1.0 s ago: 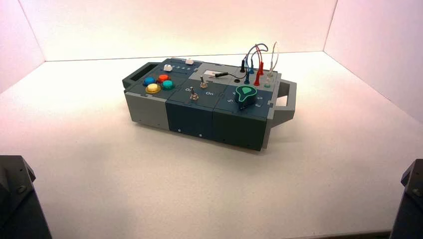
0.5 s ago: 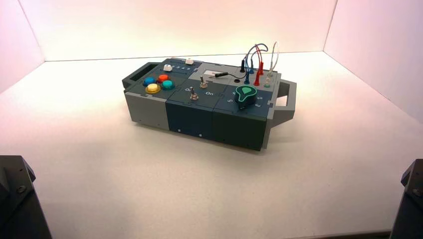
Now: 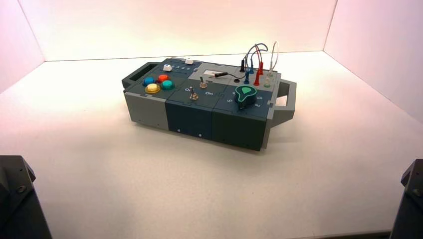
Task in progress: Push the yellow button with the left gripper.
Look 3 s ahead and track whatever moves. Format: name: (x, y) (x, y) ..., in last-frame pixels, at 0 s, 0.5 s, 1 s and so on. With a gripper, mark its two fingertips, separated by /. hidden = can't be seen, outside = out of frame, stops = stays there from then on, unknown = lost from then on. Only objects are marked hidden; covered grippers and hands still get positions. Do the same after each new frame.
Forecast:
robot's left gripper: outside (113, 13)/(113, 13) (144, 54)/(144, 54) (153, 69)/(153, 69) (153, 79)/(153, 79) (155, 83)/(155, 83) (154, 83)/(154, 83)

